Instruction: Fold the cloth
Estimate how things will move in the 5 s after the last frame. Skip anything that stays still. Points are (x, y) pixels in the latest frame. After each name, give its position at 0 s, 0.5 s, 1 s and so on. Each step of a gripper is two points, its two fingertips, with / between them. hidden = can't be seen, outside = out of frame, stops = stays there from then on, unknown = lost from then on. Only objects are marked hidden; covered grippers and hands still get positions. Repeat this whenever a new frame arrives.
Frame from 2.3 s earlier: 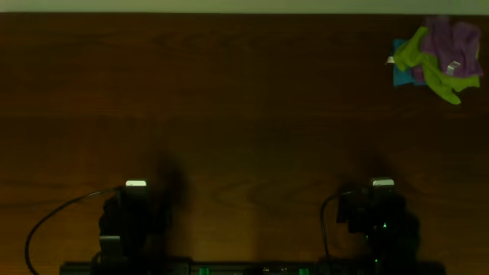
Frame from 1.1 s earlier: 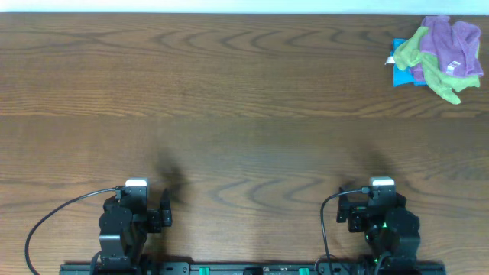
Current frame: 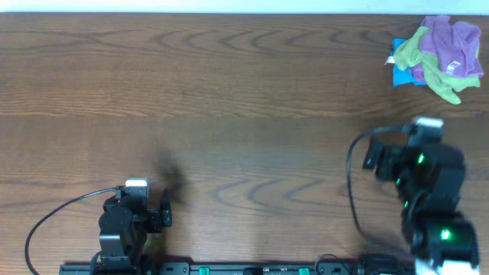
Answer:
purple cloth with white tag: (452, 48) (452, 48) (452, 48) (452, 48) (452, 48) (452, 48) (452, 48) (450, 44) (448, 34) (410, 52) (327, 70)
robot's right gripper: (375, 133)/(422, 141) (426, 81)/(471, 98) (463, 54)/outside (461, 48)/outside (470, 15)/outside (453, 33)/(487, 51) (446, 44)/(470, 58) (453, 57)/(453, 57) (458, 26)/(458, 26) (413, 35)/(413, 35) (339, 53)/(339, 53)

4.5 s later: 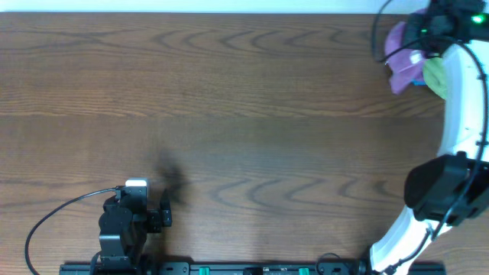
purple cloth with white tag: (410, 52) (327, 70) (341, 112) (319, 144) (298, 160) (284, 141) (283, 125) (289, 114) (305, 104) (317, 95) (319, 93)
robot's right gripper: (413, 35)/(413, 35) (339, 53)/(339, 53) (355, 91)/(355, 91) (334, 136)/(334, 136) (305, 151)/(305, 151) (292, 130)/(292, 130) (302, 102)/(302, 102) (313, 90)/(313, 90) (335, 82)/(335, 82) (322, 74)/(351, 76) (323, 82)/(355, 84)

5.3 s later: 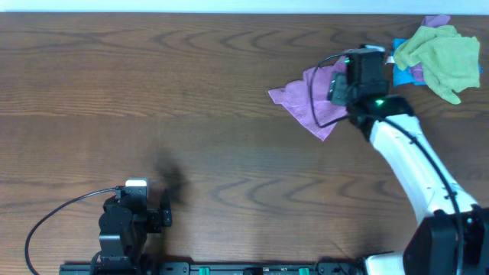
purple cloth with white tag: (319, 93) (319, 93) (319, 93) (314, 89) (304, 79) stops
robot's left gripper: (128, 191)/(165, 192) (128, 191)/(165, 192) (128, 191)/(165, 192) (128, 191)/(165, 192) (128, 191)/(165, 192) (128, 191)/(165, 192) (128, 191)/(165, 192) (128, 191)/(165, 191) (127, 182)/(162, 174) (143, 125)/(177, 116) (184, 102)/(203, 83)
robot's right gripper: (340, 81)/(370, 87) (340, 85)/(362, 90) (335, 81)/(354, 84) (331, 89)/(331, 89) (310, 54)/(310, 54) (300, 35)/(316, 36) (309, 76)/(336, 82) (332, 96)/(354, 106) (331, 104)/(349, 117) (328, 105)/(344, 119) (328, 104)/(344, 118)

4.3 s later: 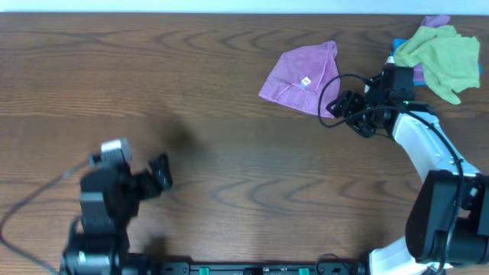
robot's left gripper: (131, 160)/(166, 150) (169, 102)/(194, 88) (213, 85)/(232, 65) (245, 97)/(267, 80) (264, 92)/(287, 75) (264, 102)/(286, 83) (265, 94)/(285, 74) (267, 99)/(285, 77) (267, 98)/(286, 77) (264, 92)/(283, 69) (273, 90)/(283, 76)

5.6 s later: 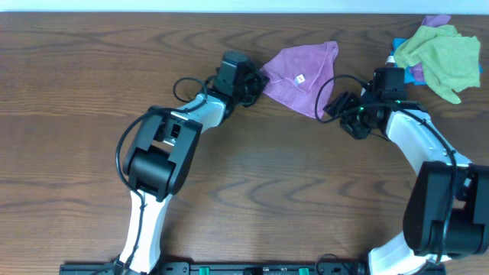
purple cloth with white tag: (302, 79) (298, 78) (298, 78) (297, 77) (290, 81) (294, 100) (285, 111) (272, 118) (263, 126) (261, 130) (256, 135)
robot's left gripper: (267, 79)/(267, 78) (262, 78)/(262, 77) (264, 81)/(265, 81) (263, 80)/(263, 80) (246, 80)/(246, 80) (244, 98)/(244, 98) (228, 131)/(228, 130) (206, 128)/(207, 127) (194, 146)/(194, 146) (190, 144)/(190, 144) (184, 146)/(185, 145)
robot's right gripper: (325, 108)/(340, 123) (306, 110)/(323, 122) (307, 117)/(322, 128) (304, 109)/(312, 116) (302, 119)/(302, 119) (301, 139)/(301, 139) (301, 145)/(301, 145) (294, 146)/(294, 146) (298, 148)/(298, 148) (303, 143)/(303, 143) (308, 127)/(308, 127)

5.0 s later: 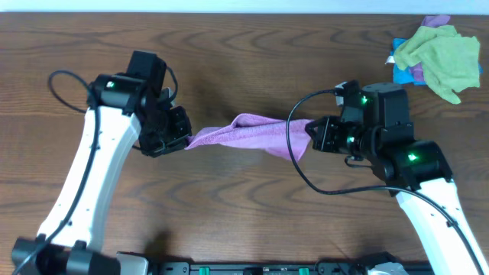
purple cloth with white tag: (256, 135) (258, 114) (253, 88) (260, 75) (268, 78) (269, 89) (291, 142) (299, 150) (302, 154) stops
robot's left gripper: (184, 146)/(185, 145) (186, 118)/(187, 118) (186, 73)/(187, 73) (184, 55)/(185, 54) (180, 82)/(181, 82) (185, 95)/(185, 95) (186, 95)/(187, 95) (189, 96)/(192, 95) (196, 109)/(213, 100) (204, 116)/(228, 103) (208, 118)/(232, 107)
robot's right gripper: (308, 127)/(308, 127) (308, 100)/(308, 100) (301, 62)/(301, 62) (309, 37)/(309, 37) (308, 68)/(308, 68) (306, 108)/(306, 108) (315, 135)/(328, 134) (313, 129)/(333, 130) (338, 148)/(357, 154) (334, 156)/(352, 162) (334, 149)/(352, 155)

